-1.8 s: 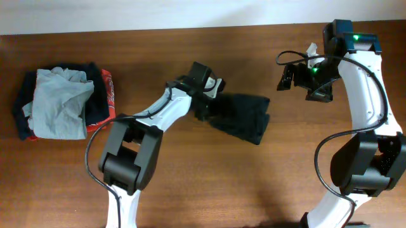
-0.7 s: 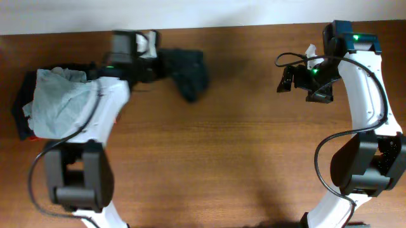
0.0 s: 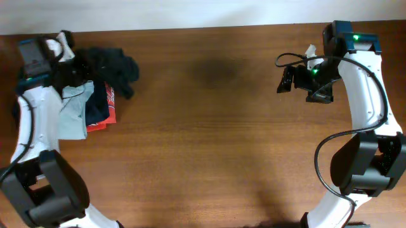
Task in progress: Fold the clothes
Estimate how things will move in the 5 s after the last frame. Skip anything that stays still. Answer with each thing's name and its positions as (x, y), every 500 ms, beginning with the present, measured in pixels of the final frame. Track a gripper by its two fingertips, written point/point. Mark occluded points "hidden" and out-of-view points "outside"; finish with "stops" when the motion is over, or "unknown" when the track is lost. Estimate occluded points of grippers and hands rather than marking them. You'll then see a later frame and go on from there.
folded black garment: (110, 68) (88, 85) (66, 101) (62, 104) stops
robot's left gripper: (97, 58)/(98, 58) (46, 74)/(47, 74) outside/(15, 100) outside/(19, 66) (100, 61)/(133, 61) (124, 64)/(153, 63) stops
robot's right gripper: (279, 91)/(306, 100) (278, 91)/(306, 100) (278, 93)/(305, 101) (289, 70)/(319, 77) (324, 59)/(366, 64) (323, 59)/(365, 63) (338, 89)/(386, 94) (330, 148)/(377, 151) (299, 119)/(339, 111) (292, 133)/(329, 129) (290, 138)/(324, 135)

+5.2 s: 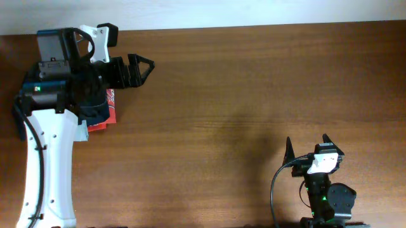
robot's left gripper: (124, 65)/(153, 63) (124, 65)/(153, 63) (119, 56)/(152, 67) (114, 43)/(152, 73) (116, 103)/(149, 121) (130, 130)/(156, 144) (134, 139)/(159, 153) (103, 145)/(140, 146) (93, 149)/(130, 146) stops

